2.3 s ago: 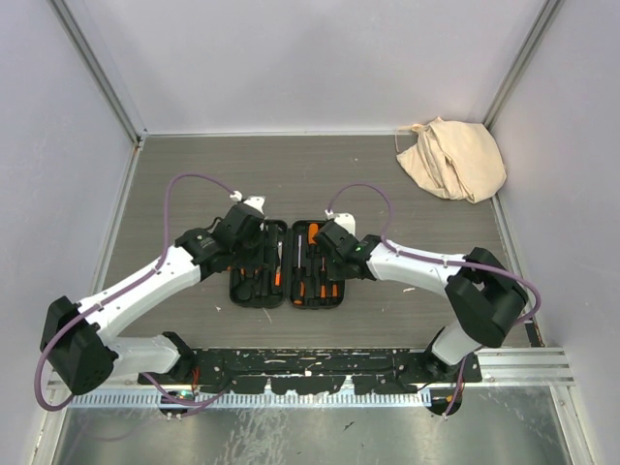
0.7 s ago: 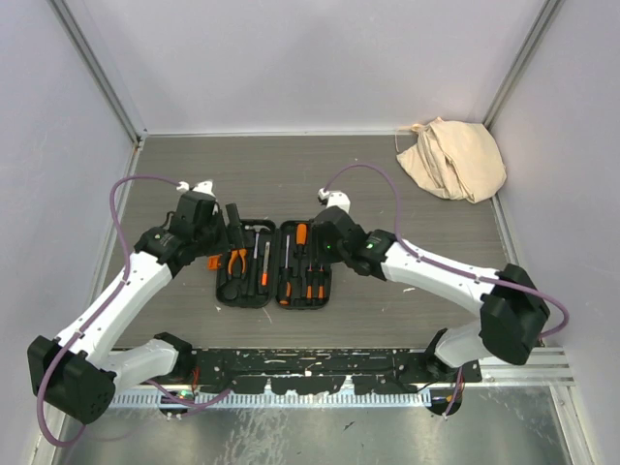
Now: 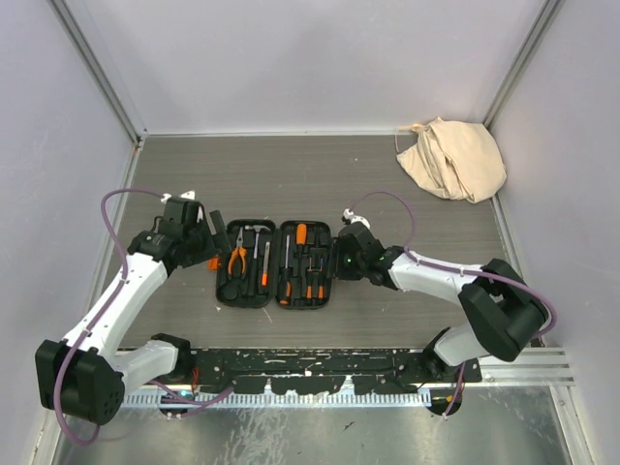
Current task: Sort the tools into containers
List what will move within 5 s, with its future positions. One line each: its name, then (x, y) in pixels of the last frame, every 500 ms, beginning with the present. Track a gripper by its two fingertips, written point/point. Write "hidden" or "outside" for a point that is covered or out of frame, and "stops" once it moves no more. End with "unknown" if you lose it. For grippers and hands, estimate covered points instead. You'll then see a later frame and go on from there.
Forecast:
black tool case with orange latch: (274, 264) (281, 264) (305, 264) (308, 264) (312, 263) (316, 261) (317, 258) (314, 259) (321, 262) stops
robot's left gripper: (204, 257)/(232, 247) (205, 260)/(232, 250) (215, 265)/(237, 256) (240, 263)/(253, 259) (250, 270)/(257, 267) (251, 274)/(255, 272) (253, 275)/(255, 274) (255, 273)/(256, 273) stops
robot's right gripper: (324, 271)/(337, 272) (331, 271)/(335, 271) (360, 269)/(363, 270) (364, 270)/(369, 270) (364, 270)/(367, 270) (370, 261)/(373, 261) (368, 252)/(372, 252) (346, 246)/(350, 245) (314, 254)/(314, 254) (340, 239)/(353, 239) (367, 237)/(386, 241)

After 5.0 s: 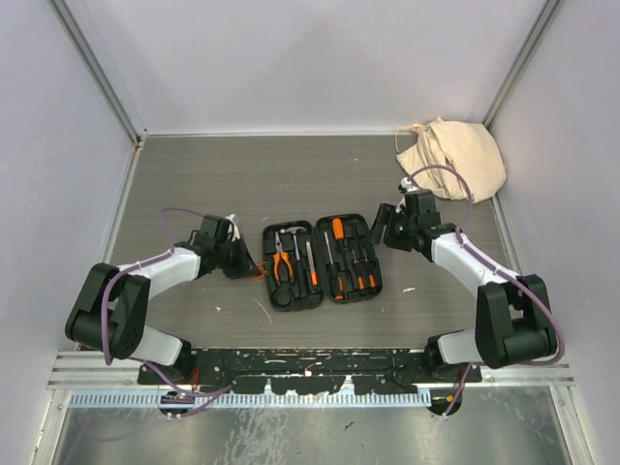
black tool case with orange latch: (323, 263) (323, 263) (323, 262) (321, 260) (319, 257) (309, 257) (303, 259) (302, 259) (299, 262) stops
robot's right gripper: (367, 238)/(386, 242) (361, 248)/(378, 253) (356, 248)/(371, 253) (358, 237)/(371, 241) (353, 236)/(366, 238) (319, 234)/(332, 232) (302, 240)/(312, 238) (310, 233)/(324, 231) (291, 233)/(303, 232) (300, 221)/(314, 218) (320, 245)/(345, 244)

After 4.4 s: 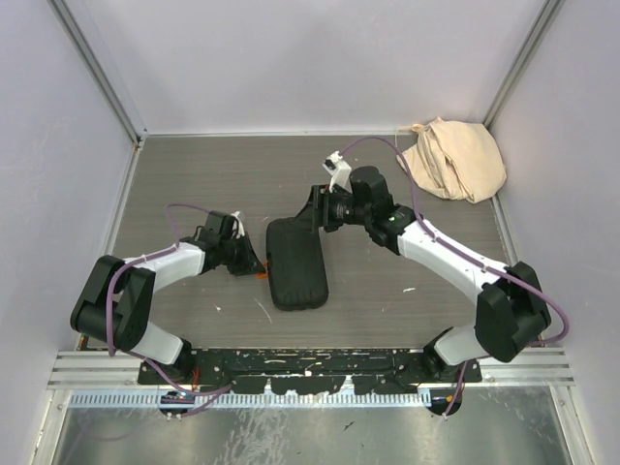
robot's left gripper: (263, 270)/(264, 270) (261, 272)/(262, 272) (247, 253)/(263, 248) (241, 280)/(258, 274) (240, 279)/(253, 275) (239, 279)/(248, 276) (248, 277)/(261, 269) (253, 274)/(267, 263) (248, 279)/(267, 261) (258, 275)/(276, 258) (259, 274)/(275, 261)
robot's right gripper: (291, 224)/(303, 222) (321, 242)/(344, 241) (308, 251)/(337, 249) (296, 255)/(326, 249) (294, 259)/(324, 251) (299, 260)/(329, 253) (299, 260)/(330, 253) (298, 261)/(328, 254) (297, 264)/(326, 257) stops

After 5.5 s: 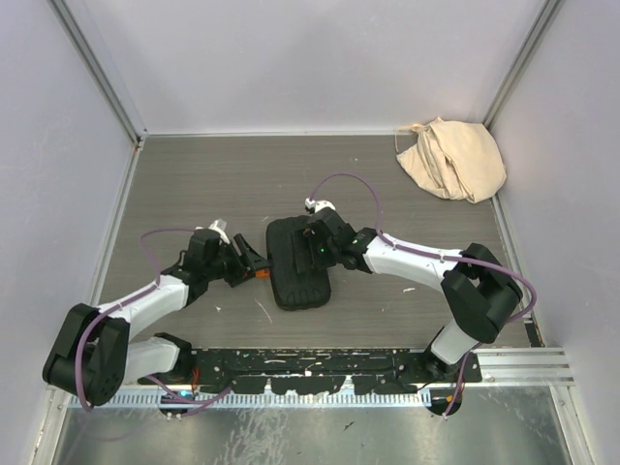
robot's left gripper: (256, 273)/(269, 264) (257, 272)/(269, 262) (264, 267)/(274, 257) (266, 267)/(276, 258) (268, 269)/(279, 259) (266, 268)/(276, 260) stops

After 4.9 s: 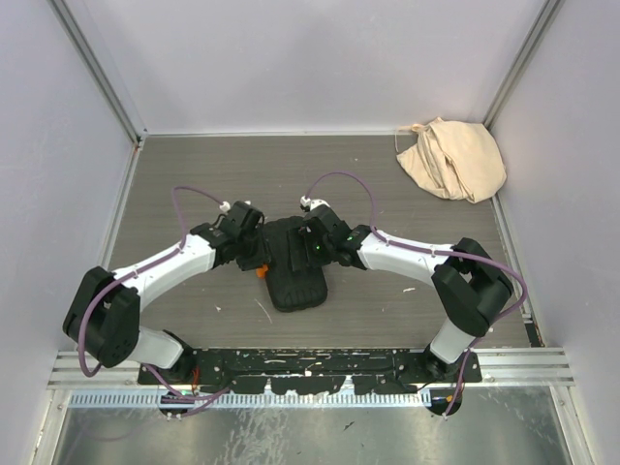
robot's left gripper: (264, 266)/(273, 262) (256, 268)/(275, 262) (254, 271)/(277, 263) (261, 270)/(281, 259) (258, 272)/(279, 260) (258, 278)/(282, 265) (268, 266)/(292, 258) (269, 264)/(294, 256) (265, 260)/(292, 252) (266, 265)/(294, 256) (270, 265)/(296, 256)
robot's right gripper: (290, 265)/(317, 258) (290, 265)/(317, 259) (290, 264)/(318, 258) (293, 260)/(322, 254) (289, 261)/(317, 255) (296, 255)/(324, 250) (300, 268)/(326, 265) (308, 274)/(336, 271) (313, 267)/(340, 266) (308, 271)/(335, 270) (307, 273)/(333, 272)

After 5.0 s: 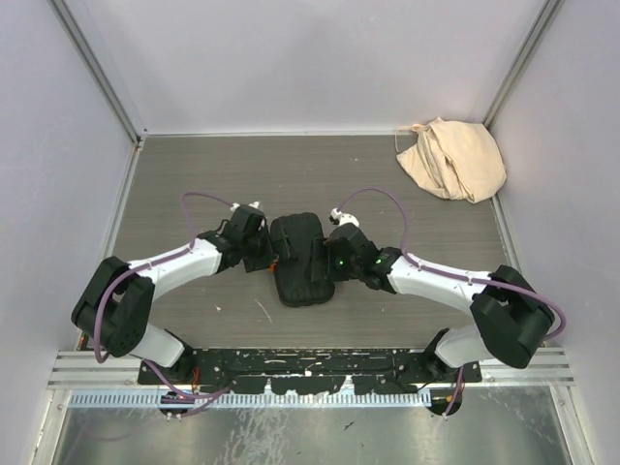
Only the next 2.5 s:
robot's left gripper: (270, 265)/(296, 256) (272, 265)/(297, 255) (276, 264)/(300, 254) (246, 237)/(278, 231) (173, 249)/(208, 236) (161, 267)/(196, 251)
robot's right gripper: (307, 273)/(333, 272) (306, 274)/(333, 272) (307, 273)/(333, 272) (313, 256)/(342, 254) (358, 234)/(392, 238) (380, 248)/(413, 257)

